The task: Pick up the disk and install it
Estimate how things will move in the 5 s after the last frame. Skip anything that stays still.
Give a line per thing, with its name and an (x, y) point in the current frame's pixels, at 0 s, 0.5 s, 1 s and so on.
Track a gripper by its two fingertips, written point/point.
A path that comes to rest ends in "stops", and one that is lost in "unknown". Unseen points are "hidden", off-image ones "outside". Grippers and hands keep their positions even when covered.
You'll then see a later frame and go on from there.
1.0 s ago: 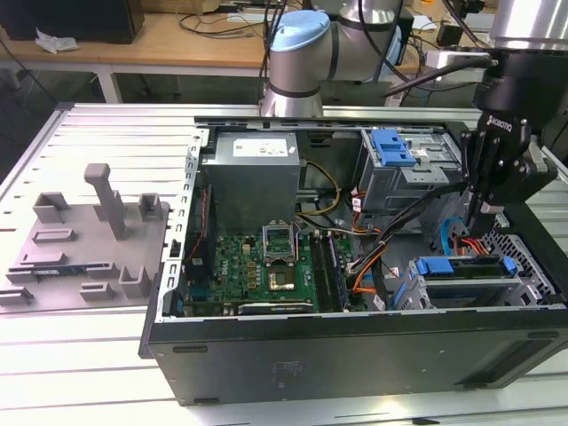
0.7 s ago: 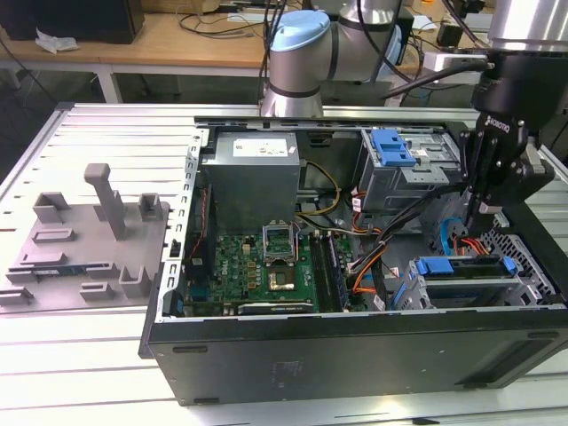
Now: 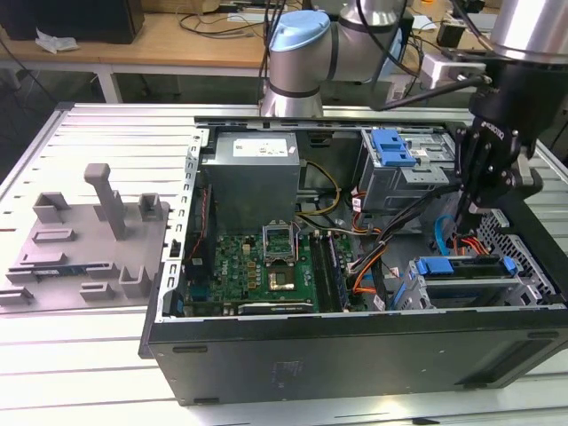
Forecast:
gripper: (462, 221)/(464, 224) (465, 228)/(468, 232) (470, 237)/(472, 240) (472, 241)/(474, 245) (470, 238)/(472, 242) (468, 235)/(470, 240) (469, 238)/(471, 242) (471, 242)/(473, 246) stops

